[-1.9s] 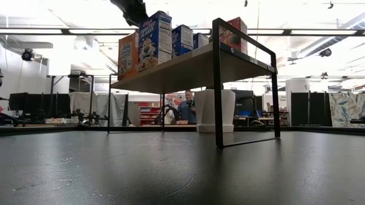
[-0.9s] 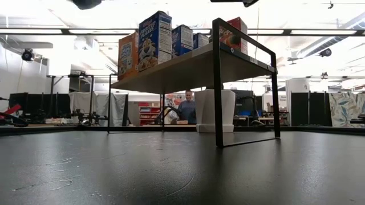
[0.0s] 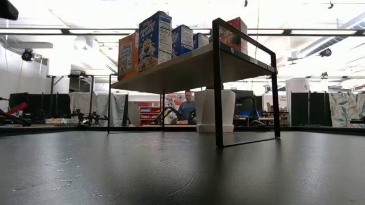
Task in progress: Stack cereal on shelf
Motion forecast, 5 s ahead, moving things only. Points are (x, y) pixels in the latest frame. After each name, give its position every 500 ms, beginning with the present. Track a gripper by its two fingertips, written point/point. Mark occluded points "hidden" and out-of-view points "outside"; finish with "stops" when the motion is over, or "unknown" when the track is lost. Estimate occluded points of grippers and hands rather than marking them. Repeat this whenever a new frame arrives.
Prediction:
red Froot Loops cereal box: hidden hidden hidden hidden (95, 2) (153, 6) (200, 10) (202, 19) (204, 22) (206, 23) (208, 24)
left gripper: (13, 19)/(18, 13) (14, 32)/(19, 26) (12, 35)/(16, 29) (7, 28)/(12, 22) outside outside outside outside outside outside outside

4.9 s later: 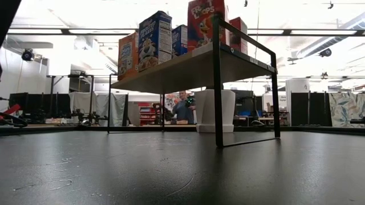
red Froot Loops cereal box: (208, 24) (208, 24) (208, 24) (208, 25) (209, 25) (210, 26) (211, 26) (211, 27) (212, 28) (214, 29) (217, 30)
right gripper: outside outside outside outside outside (188, 6)/(190, 3) (190, 6)/(193, 5) outside outside (204, 6)/(207, 7) (206, 7)/(210, 8)

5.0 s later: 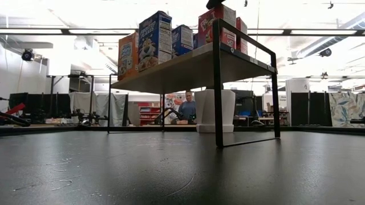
right gripper: (206, 7)/(210, 8) (203, 7)/(206, 8) (200, 7)/(203, 8) (197, 8)/(200, 9) (197, 11)/(200, 13) (200, 11)/(204, 13) (206, 9)/(209, 11) (211, 7)/(215, 9) (215, 7)/(219, 8) stops

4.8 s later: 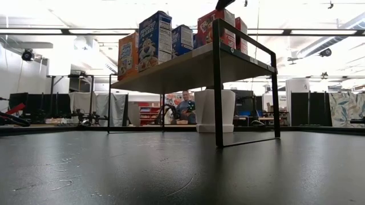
red Froot Loops cereal box: hidden hidden hidden hidden hidden hidden hidden hidden hidden (59, 4) (146, 2)

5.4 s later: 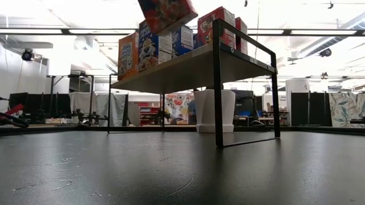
red Froot Loops cereal box: (166, 6) (181, 14) (186, 19) (186, 24) (188, 26) (192, 25) stops

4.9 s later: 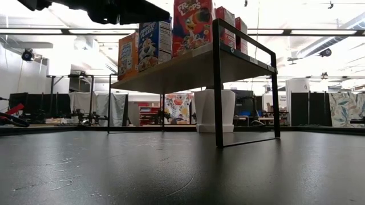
right gripper: outside outside outside outside outside outside outside outside outside (208, 6)/(210, 9) (223, 5)/(226, 8)

